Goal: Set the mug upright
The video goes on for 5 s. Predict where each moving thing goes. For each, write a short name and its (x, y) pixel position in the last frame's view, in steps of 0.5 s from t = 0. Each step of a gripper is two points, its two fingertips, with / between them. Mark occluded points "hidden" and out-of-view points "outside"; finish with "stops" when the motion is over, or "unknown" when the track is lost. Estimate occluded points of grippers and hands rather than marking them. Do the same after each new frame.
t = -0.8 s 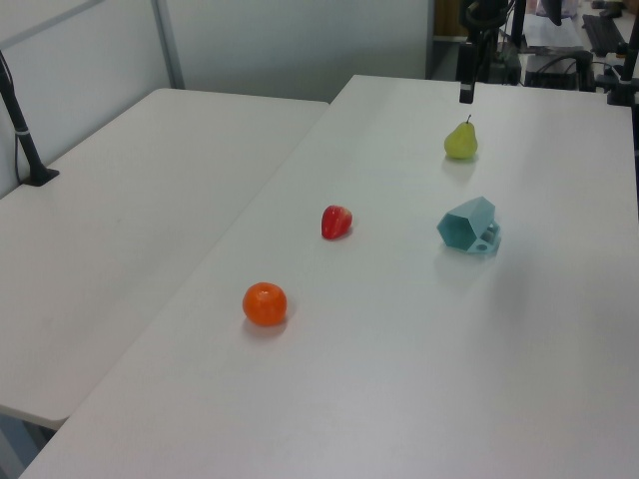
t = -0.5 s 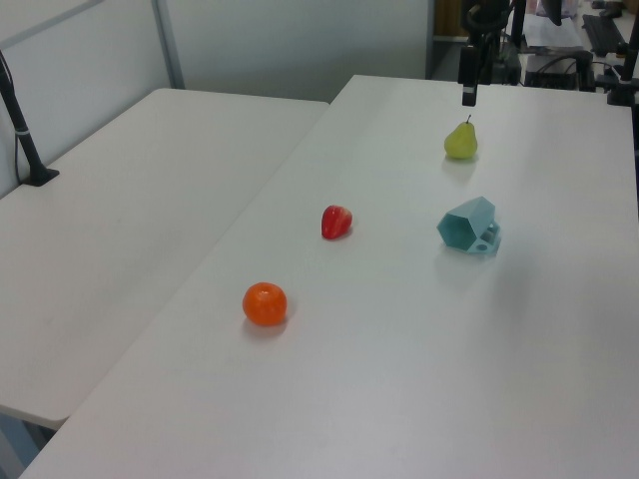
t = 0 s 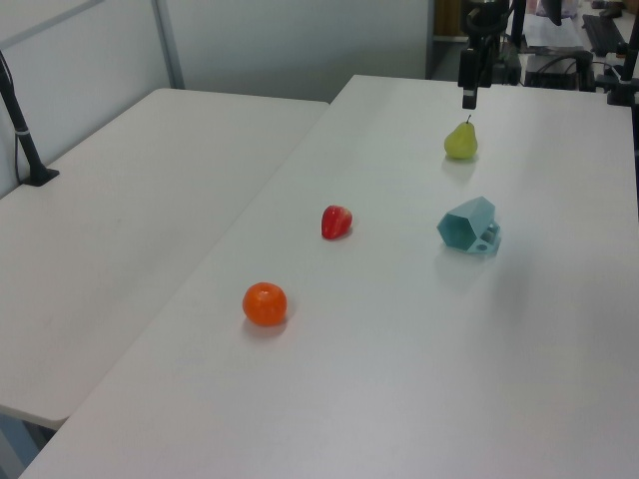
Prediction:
teal faceted mug: (469, 227) (469, 227) (469, 227) (469, 227) (469, 227) (469, 214) (468, 202) (453, 199) (429, 220) (437, 233) (438, 235)
robot gripper: (469, 109)/(465, 87) (465, 142)/(459, 126) (461, 189)/(451, 182) (456, 231)/(443, 227) (467, 244)/(452, 233) (466, 231)/(455, 221) (464, 216)/(457, 208) (449, 194)/(446, 188) (426, 211)/(425, 204) (426, 223)/(426, 210) (439, 187)/(438, 172)

